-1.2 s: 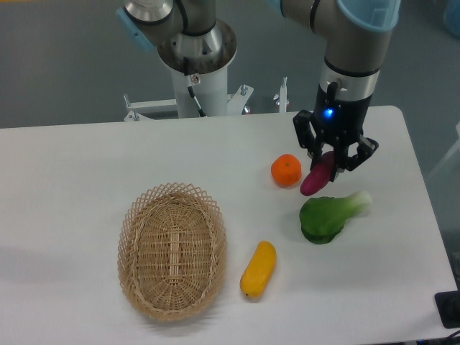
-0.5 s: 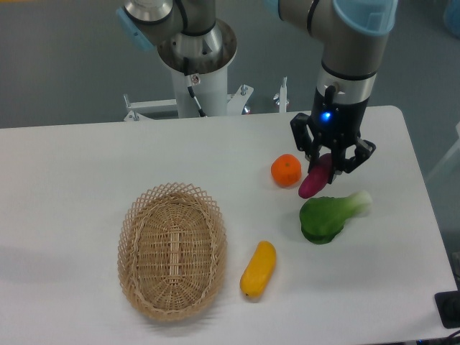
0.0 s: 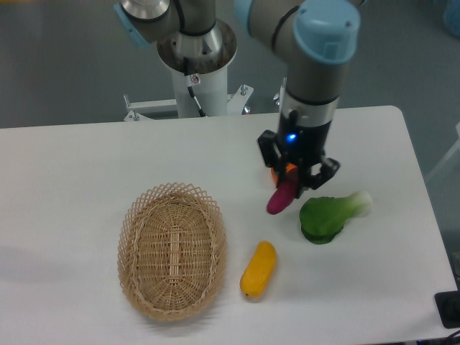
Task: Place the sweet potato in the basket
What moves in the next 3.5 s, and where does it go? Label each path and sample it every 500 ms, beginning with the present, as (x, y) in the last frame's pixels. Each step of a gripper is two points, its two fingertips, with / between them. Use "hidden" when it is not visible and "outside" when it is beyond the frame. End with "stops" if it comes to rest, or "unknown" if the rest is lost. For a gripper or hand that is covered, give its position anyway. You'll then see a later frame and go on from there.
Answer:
purple sweet potato: (284, 193) (225, 211) (193, 244) (186, 249) (182, 252) stops
gripper: (299, 193)/(284, 186) (236, 209)/(221, 203) (203, 238)/(188, 236) (196, 248)/(183, 245) (192, 249)/(179, 244) (204, 252)/(169, 240) (243, 256)/(201, 243) (310, 213)/(268, 196)

